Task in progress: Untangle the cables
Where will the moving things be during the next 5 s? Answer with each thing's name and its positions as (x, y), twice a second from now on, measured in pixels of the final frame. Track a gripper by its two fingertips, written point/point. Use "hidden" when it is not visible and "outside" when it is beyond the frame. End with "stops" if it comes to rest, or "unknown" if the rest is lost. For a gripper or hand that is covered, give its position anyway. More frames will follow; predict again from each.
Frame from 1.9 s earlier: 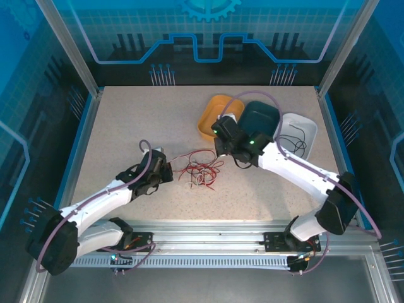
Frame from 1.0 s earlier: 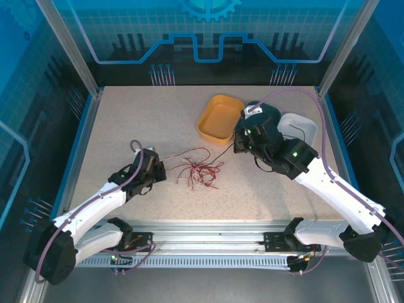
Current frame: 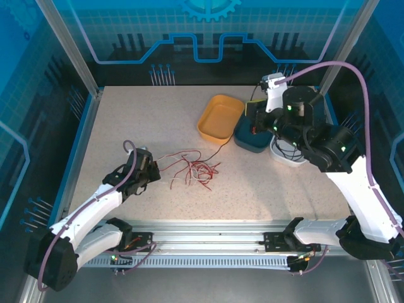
black cable: (229, 138) (241, 130) (262, 124) (287, 126) (298, 129) (297, 129) (292, 140) (292, 141) (291, 142) (291, 143) (294, 140)
robot's right gripper: (249, 104)/(249, 104) (266, 90)/(266, 90) (282, 77)/(282, 77) (300, 73)/(300, 73) (321, 67)/(321, 67) (306, 81)/(306, 81) (308, 103)/(308, 103) (307, 104)/(307, 104) (305, 103)/(305, 103) (305, 104)/(305, 104) (312, 102)/(312, 102)

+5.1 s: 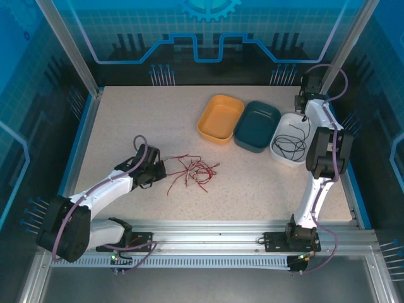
robot's right gripper: (309, 104)/(309, 104) (296, 119)/(296, 119) (293, 121)/(300, 121) (304, 123)/(304, 123) (304, 129)/(304, 129) (298, 136)/(298, 136) (294, 138)/(294, 138) (297, 119)/(303, 121) (294, 121)/(299, 123) (295, 122)/(298, 123) (297, 123)/(297, 123)

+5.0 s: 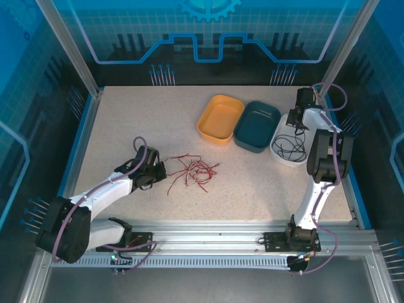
red cable: (201, 174) (201, 174) (201, 174) (201, 174) (201, 174) (201, 174) (202, 173) (203, 173) (203, 170) (198, 159) (193, 147)
white cable: (193, 170) (193, 170) (193, 170) (193, 169) (195, 172) (195, 172) (196, 173) (198, 173) stops
robot's left gripper: (162, 173)/(162, 173) (162, 173)/(162, 173) (164, 170)/(164, 170) (163, 166)/(164, 166) (161, 167)/(165, 166) (156, 170)/(171, 165) (153, 171)/(173, 165) (154, 171)/(173, 165) (166, 167)/(186, 163) (168, 166)/(188, 163) (169, 165)/(187, 161)
robot's right gripper: (297, 124)/(297, 124) (293, 128)/(293, 128) (287, 132)/(292, 133) (291, 114)/(300, 115) (238, 145)/(248, 145) (214, 168)/(230, 167) (206, 168)/(218, 168) (214, 167)/(219, 167) (213, 157)/(213, 157) (197, 141)/(197, 141) (196, 129)/(196, 129)

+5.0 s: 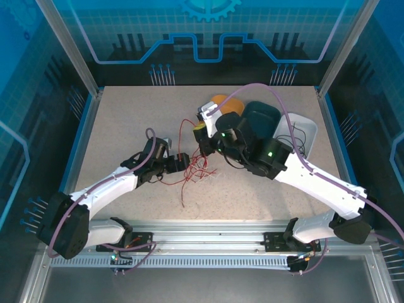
red cable: (193, 147) (200, 143) (199, 144) (200, 132) (200, 121) (217, 111) (248, 112) (254, 123) (250, 128) (249, 130) (249, 132)
red cable: (199, 167) (205, 164) (206, 164) (208, 166) (210, 167) stops
white cable: (201, 172) (206, 170) (206, 172) (208, 174) (209, 175) stops
robot's left gripper: (169, 165)/(187, 161) (161, 160)/(178, 156) (178, 157)/(195, 159) (188, 155)/(198, 157) (186, 163)/(196, 164) (175, 161)/(193, 163) (167, 168)/(186, 169) (166, 170)/(185, 170) stops
robot's right gripper: (196, 129)/(196, 129) (204, 125)/(204, 125) (203, 127)/(203, 127) (198, 121)/(198, 121) (200, 106)/(200, 106) (233, 89)/(233, 89) (265, 89)/(265, 89) (262, 105)/(262, 105) (255, 126)/(255, 126) (248, 136)/(248, 136) (249, 141)/(250, 141)

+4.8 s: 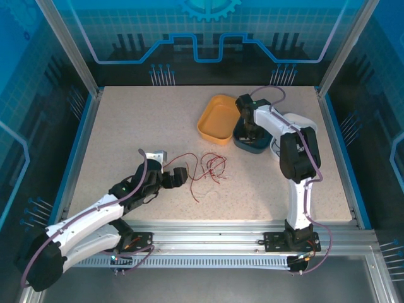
red cable: (181, 174) (181, 174) (181, 174) (181, 174) (181, 174) (181, 174) (179, 174) (188, 143) (196, 132) (235, 120) (253, 115)
robot's left gripper: (165, 172)/(184, 171) (165, 172)/(185, 171) (163, 174)/(183, 172) (150, 174)/(170, 166) (144, 178)/(163, 168) (144, 180)/(163, 169) (145, 181)/(164, 171) (147, 177)/(165, 168) (151, 175)/(169, 166) (155, 176)/(172, 168) (155, 176)/(172, 168)
robot's right gripper: (249, 142)/(249, 142) (248, 135)/(253, 135) (245, 126)/(253, 125) (211, 155)/(220, 152) (193, 160)/(201, 157) (192, 163)/(199, 162) (189, 162)/(189, 162) (193, 134)/(193, 134) (209, 115)/(209, 115) (248, 100)/(248, 100) (268, 98)/(268, 98)

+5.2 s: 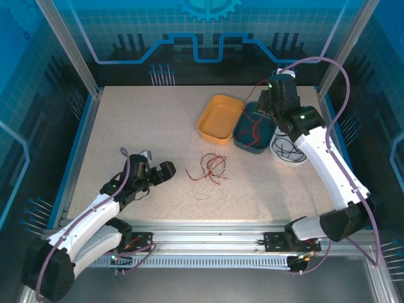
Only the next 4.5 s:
red cable: (254, 115) (258, 120) (259, 122) (259, 125) (258, 126) (255, 127) (255, 127) (255, 128) (257, 130) (260, 130)
robot's right gripper: (270, 96)/(270, 96) (274, 92)/(274, 92) (277, 92)/(277, 92) (277, 98)/(277, 98) (271, 102)/(271, 102) (264, 105)/(264, 105) (264, 115)/(264, 115) (267, 131)/(267, 131) (268, 128)/(273, 130) (270, 123)/(277, 125)

